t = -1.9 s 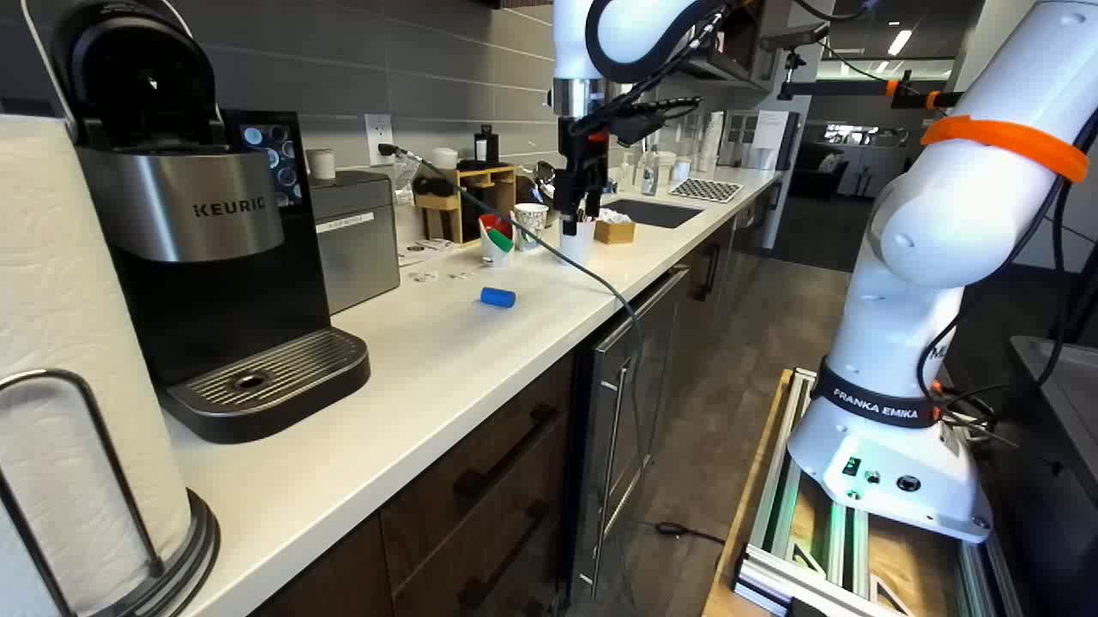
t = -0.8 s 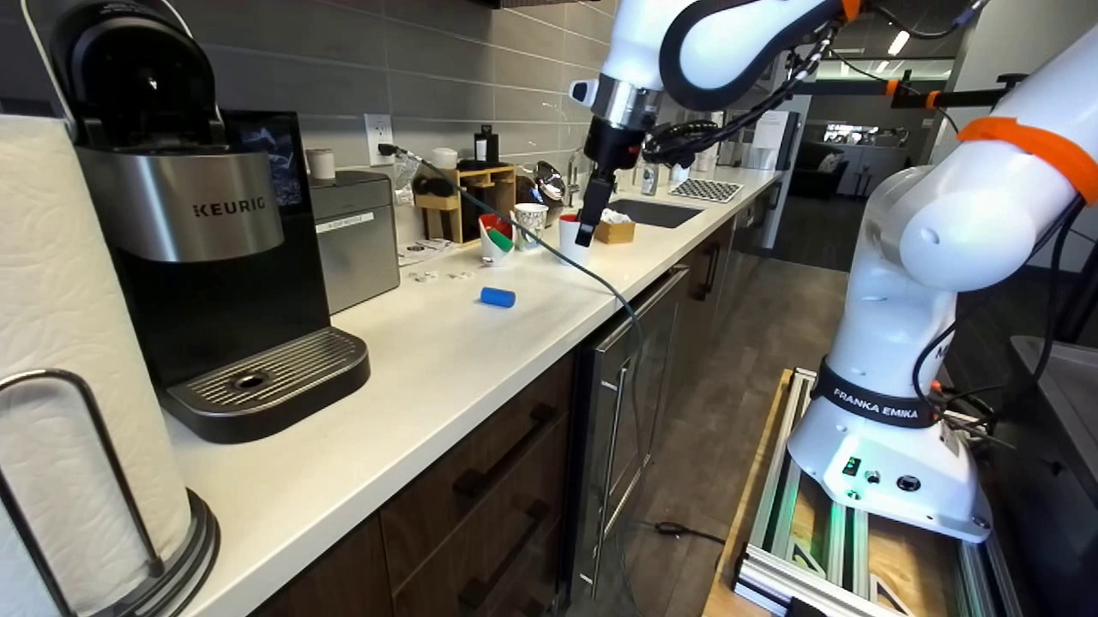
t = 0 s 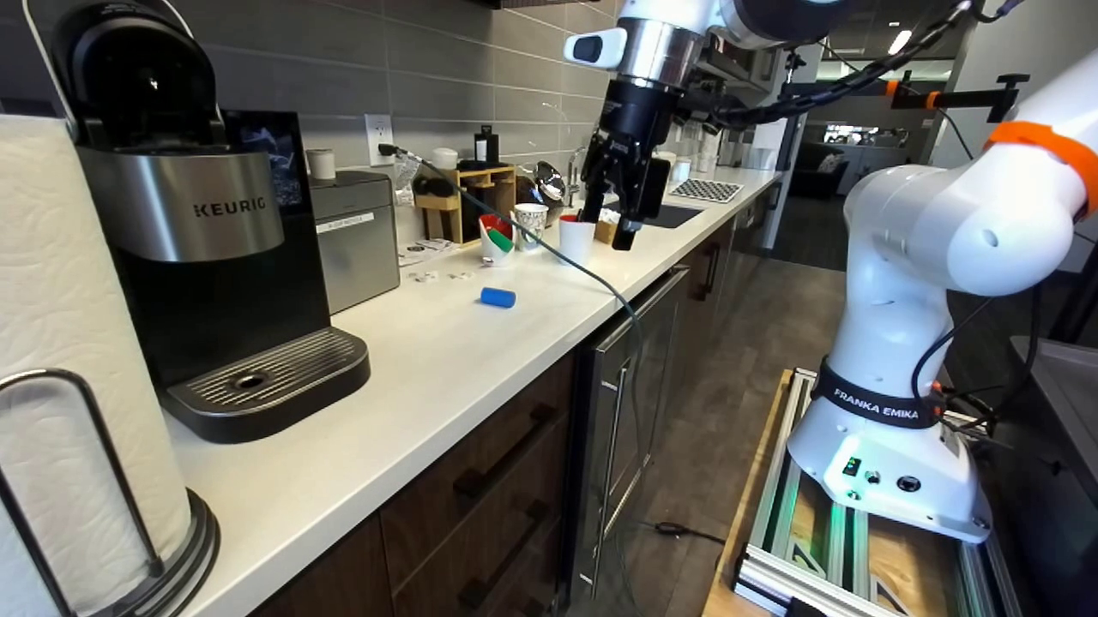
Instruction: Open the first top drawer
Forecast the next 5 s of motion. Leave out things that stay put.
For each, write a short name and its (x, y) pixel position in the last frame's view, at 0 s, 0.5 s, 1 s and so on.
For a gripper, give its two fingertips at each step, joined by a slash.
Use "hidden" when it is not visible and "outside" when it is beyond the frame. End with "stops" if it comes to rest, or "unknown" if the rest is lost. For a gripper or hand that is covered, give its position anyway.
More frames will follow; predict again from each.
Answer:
gripper: (588, 223)/(618, 248) (577, 246)/(626, 272) (574, 348)/(658, 374) (594, 435)/(681, 450) (541, 447)/(615, 479) (544, 425)/(602, 458) (529, 427)/(586, 464) (520, 470)/(577, 515) (528, 435)/(584, 476) (572, 470)/(637, 508) (589, 488)/(640, 541)

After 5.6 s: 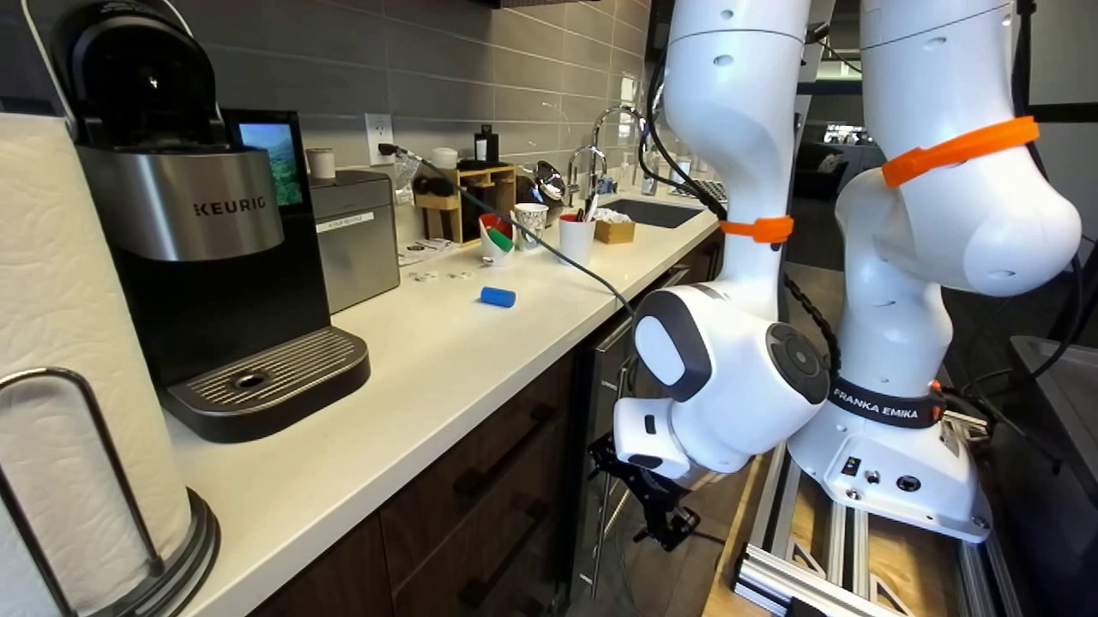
gripper: (591, 481)/(634, 536) (580, 480)/(621, 537) (520, 466)/(557, 529) (493, 462)/(532, 518) (507, 470)/(543, 520) (507, 465)/(543, 517) (507, 444)/(539, 498) (496, 451)/(529, 508) (497, 458)/(532, 512) (494, 462)/(530, 514) (488, 459)/(524, 508)

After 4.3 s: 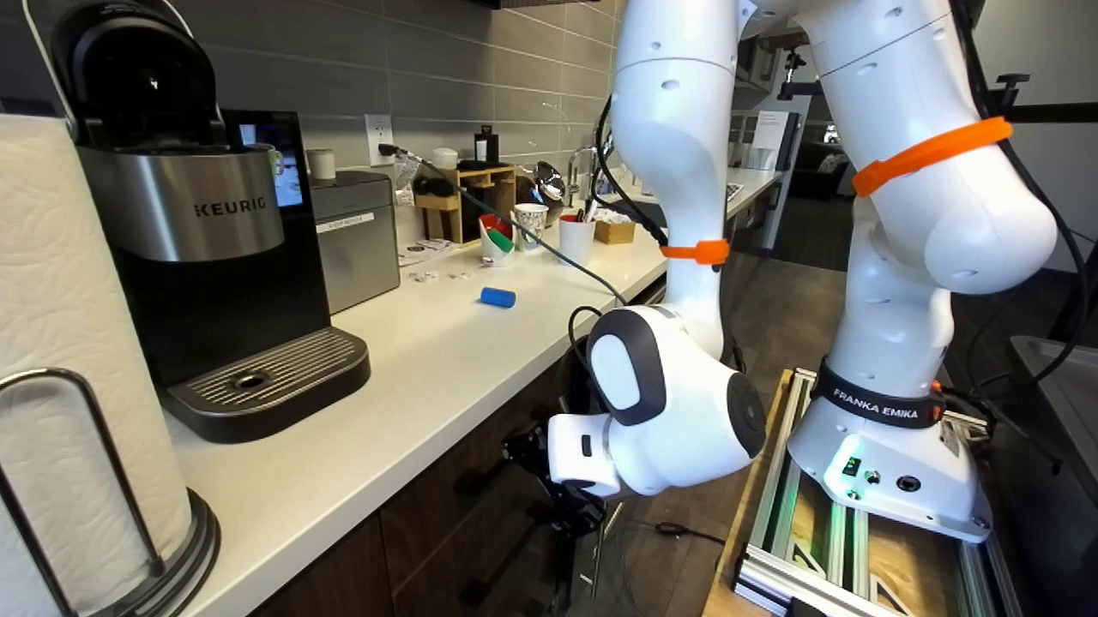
dark wooden drawer: (482, 468) (482, 468) (485, 471) (495, 478) (512, 485) (513, 487) (503, 480) stops
gripper: (498, 466)/(535, 519) (488, 454)/(524, 504) (485, 472)/(524, 519) (515, 494)/(563, 536) (568, 517)/(625, 557) (595, 479)/(650, 518) (577, 436)/(627, 474) (584, 461)/(645, 498) (577, 422)/(637, 461) (550, 385)/(602, 429) (538, 408)/(590, 452)

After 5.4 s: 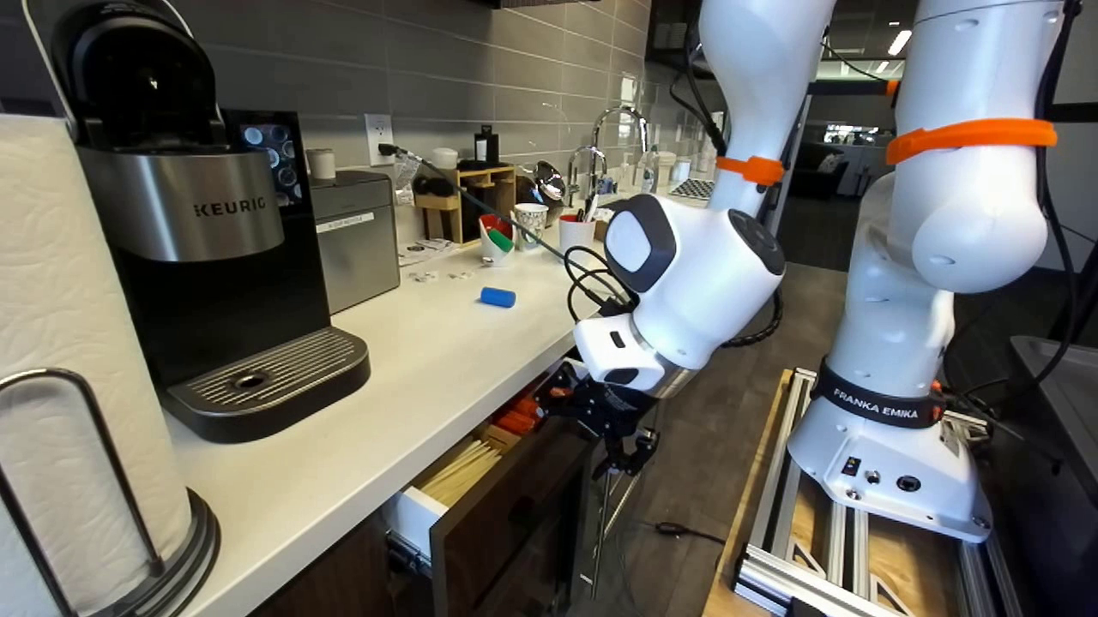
dark wooden drawer: (503, 480) (503, 480) (503, 480) (507, 486) (519, 497) (516, 493) (506, 484) stops
gripper: (537, 431)/(591, 473) (524, 425)/(575, 470) (525, 439)/(578, 482) (526, 456)/(585, 493) (554, 470)/(618, 501) (533, 414)/(587, 446) (524, 379)/(573, 412) (531, 389)/(582, 418) (541, 412)/(596, 436) (545, 414)/(599, 437) (559, 422)/(612, 437)

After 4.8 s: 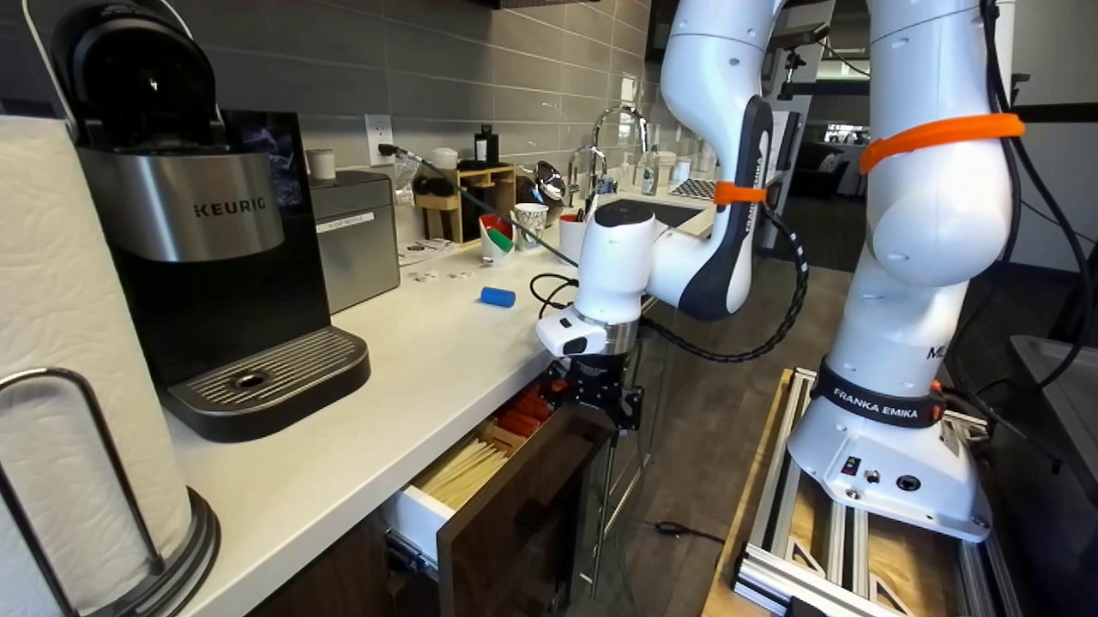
gripper: (557, 426)/(611, 444) (561, 411)/(613, 424) (561, 403)/(611, 419) (560, 390)/(609, 410) (560, 386)/(609, 408) (553, 367)/(603, 385) (557, 291)/(608, 307) (554, 264)/(605, 284) (542, 257)/(593, 280) (560, 245)/(617, 262) (565, 226)/(631, 231)

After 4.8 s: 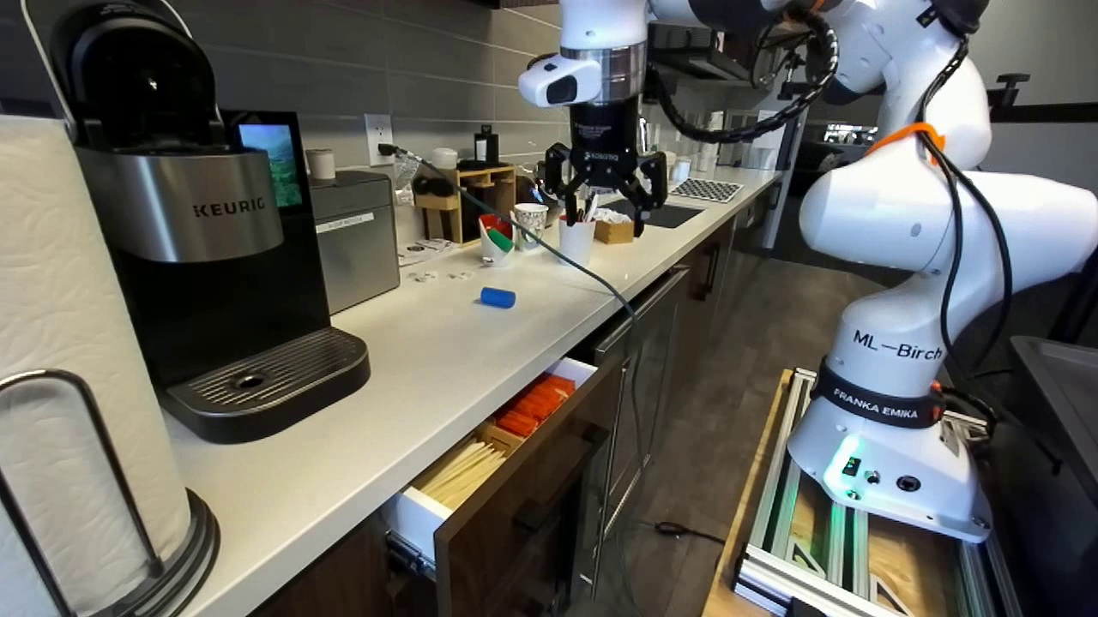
gripper: (572, 226)/(633, 236) (547, 252)/(623, 252) (568, 253)/(641, 255) (572, 246)/(641, 253) (587, 219)/(640, 239) (617, 214)/(649, 245) (649, 223)/(658, 260) (682, 236)/(678, 277) (674, 246)/(662, 284) (643, 332)/(607, 356) (602, 351)/(560, 376)

